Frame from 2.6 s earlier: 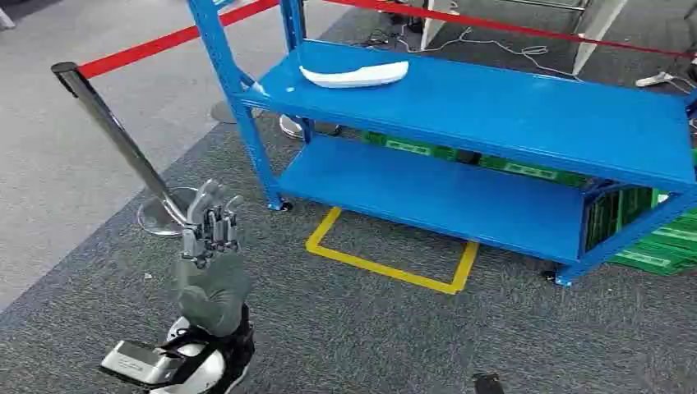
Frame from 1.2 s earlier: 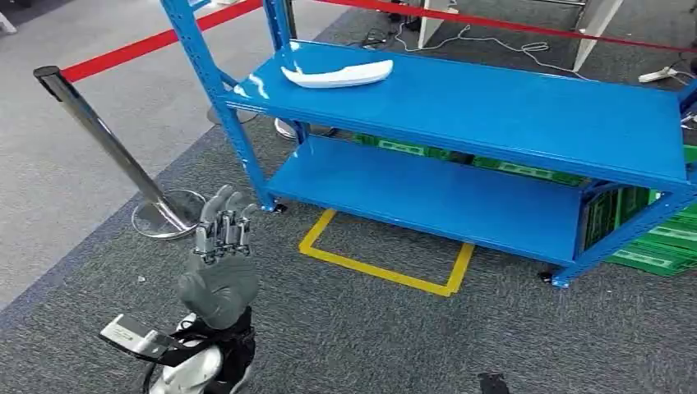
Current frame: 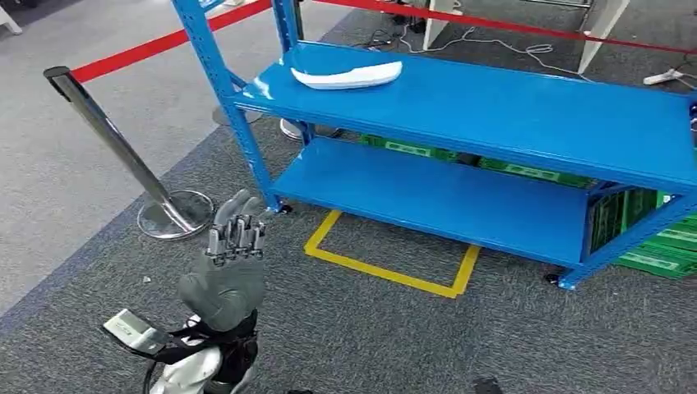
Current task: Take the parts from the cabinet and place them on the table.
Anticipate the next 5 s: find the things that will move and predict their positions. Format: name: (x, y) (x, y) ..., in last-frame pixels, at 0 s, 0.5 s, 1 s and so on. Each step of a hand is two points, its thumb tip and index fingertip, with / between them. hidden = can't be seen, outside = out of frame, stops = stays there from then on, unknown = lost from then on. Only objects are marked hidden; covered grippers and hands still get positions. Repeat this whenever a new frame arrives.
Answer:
left robot hand: (186, 280)/(244, 192) (192, 286)/(260, 194) (191, 291)/(264, 196) (178, 289)/(252, 194) (178, 288)/(251, 193) (182, 288)/(255, 194) (181, 292)/(258, 195) (181, 295)/(261, 197) (180, 294)/(258, 198) (177, 294)/(253, 198) (174, 295)/(249, 197)

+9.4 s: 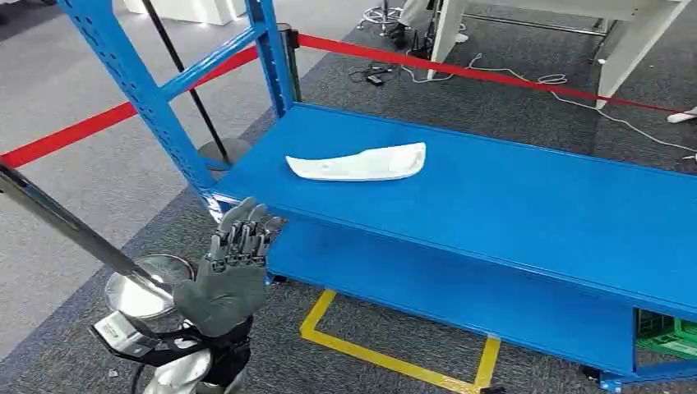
left robot hand: (180, 287)/(252, 198) (182, 285)/(254, 197) (181, 287)/(251, 197) (180, 284)/(243, 195) (180, 282)/(235, 193) (182, 281)/(237, 191) (186, 280)/(241, 190) (188, 278)/(242, 189) (187, 277)/(240, 189) (183, 276)/(233, 189) (166, 273)/(203, 193)

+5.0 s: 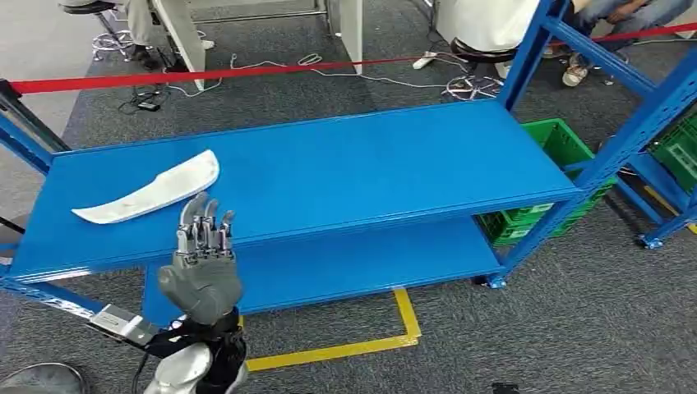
left robot hand: (166, 273)/(203, 193) (169, 272)/(207, 192) (164, 274)/(203, 193) (169, 274)/(211, 193) (173, 273)/(224, 192) (175, 271)/(227, 192) (172, 276)/(227, 196) (176, 275)/(225, 195) stops

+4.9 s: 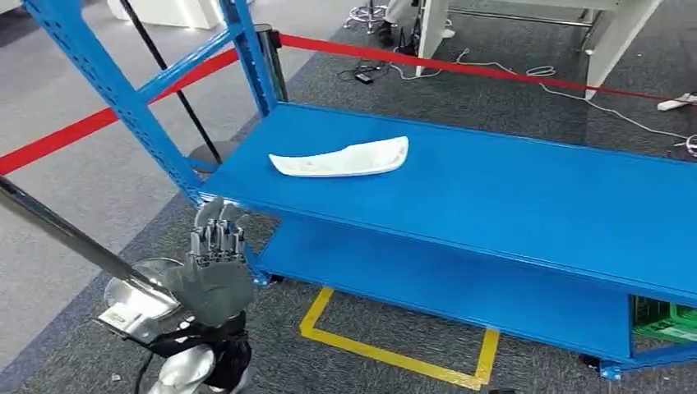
left robot hand: (173, 274)/(218, 198) (178, 276)/(232, 198) (183, 276)/(242, 199) (194, 288)/(271, 205) (191, 289)/(266, 204) (189, 287)/(260, 202) (188, 286)/(258, 202) (184, 286)/(256, 202) (190, 285)/(262, 202) (195, 285)/(267, 203) (208, 265)/(269, 189)

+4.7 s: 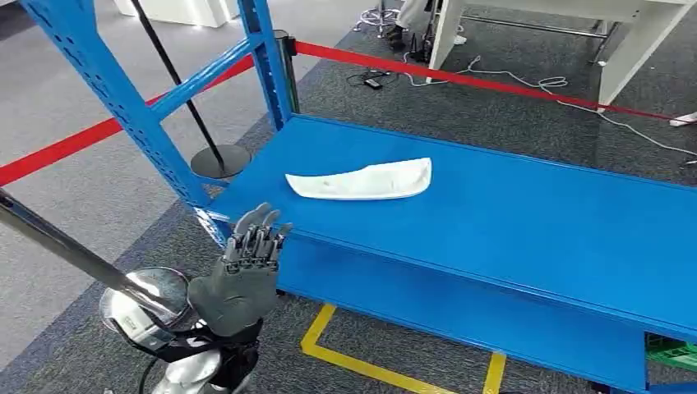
left robot hand: (196, 284)/(268, 204) (216, 253)/(270, 180) (235, 221)/(272, 156) (244, 159)/(254, 134) (253, 200)/(291, 156) (261, 213)/(303, 170) (267, 213)/(306, 173) (252, 210)/(289, 171) (226, 206)/(264, 170) (231, 206)/(270, 171) (260, 208)/(295, 171)

